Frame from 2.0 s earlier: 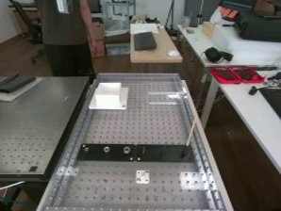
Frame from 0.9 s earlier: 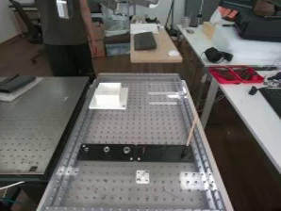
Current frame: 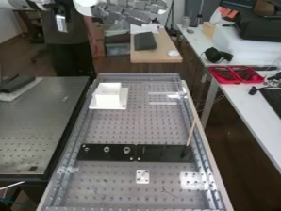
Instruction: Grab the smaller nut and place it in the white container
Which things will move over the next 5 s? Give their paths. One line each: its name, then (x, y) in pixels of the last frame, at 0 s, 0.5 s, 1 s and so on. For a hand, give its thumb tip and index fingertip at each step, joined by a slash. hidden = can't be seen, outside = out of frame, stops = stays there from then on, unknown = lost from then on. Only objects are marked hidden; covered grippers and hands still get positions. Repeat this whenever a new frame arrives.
five-fingered robot hand: (132, 13)/(161, 5) (125, 30)/(151, 22) (112, 44)/(137, 34) (99, 66)/(123, 60) (90, 88)/(110, 84) (83, 110)/(99, 108) (82, 128)/(93, 124) (82, 141)/(91, 136) (83, 148)/(91, 143) (84, 149)/(90, 145) (84, 150)/(90, 148)
human hand, in dark glove on the left: outside outside outside (44, 14)/(52, 10) (44, 21)/(52, 16) (44, 33)/(53, 28) (45, 41)/(53, 37) (46, 47)/(54, 43) (47, 50)/(55, 46) (47, 52)/(54, 47) (48, 54)/(56, 49)
human hand, bare on the right: (92, 52)/(94, 57) (89, 53)/(92, 57) outside outside outside (64, 58)/(69, 62) stops

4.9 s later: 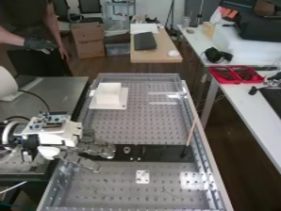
five-fingered robot hand: (84, 150)/(90, 148) (84, 150)/(90, 148) (84, 150)/(90, 149) (84, 151)/(90, 149) (84, 151)/(90, 149) (84, 151)/(90, 150) (85, 151)/(90, 150) (85, 152)/(90, 151) (85, 152)/(90, 151) (86, 145)/(91, 144) (89, 127)/(94, 126)
human hand, in dark glove on the left: (48, 54)/(56, 48) (48, 54)/(56, 50) (49, 55)/(55, 50) (49, 55)/(55, 51) (49, 55)/(55, 51) (49, 55)/(55, 52) (49, 55)/(54, 52) (50, 55)/(54, 52) (51, 54)/(54, 51) (51, 47)/(55, 44) (54, 38)/(58, 35)

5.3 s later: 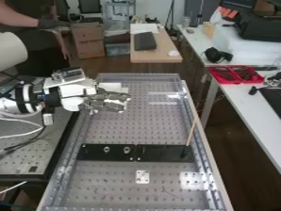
small metal nut: (94, 111) (97, 94) (96, 87) hidden hidden hidden hidden hidden hidden hidden hidden
five-fingered robot hand: (91, 113)/(96, 111) (95, 95)/(99, 93) (94, 88)/(98, 86) (96, 87)/(103, 85) (101, 85)/(115, 81) (111, 72)/(132, 66) (124, 53)/(150, 45) (137, 35)/(167, 25) (147, 20)/(181, 10) (145, 23)/(180, 14) (144, 26)/(179, 18)
human hand, in dark glove on the left: (56, 32)/(61, 30) (62, 29)/(67, 26) (66, 26)/(72, 23) (70, 27)/(77, 24) (72, 24)/(82, 21) outside outside outside outside outside outside
human hand, bare on the right: (65, 59)/(69, 62) (66, 58)/(70, 61) outside outside outside outside outside outside (134, 44)/(144, 43) outside outside

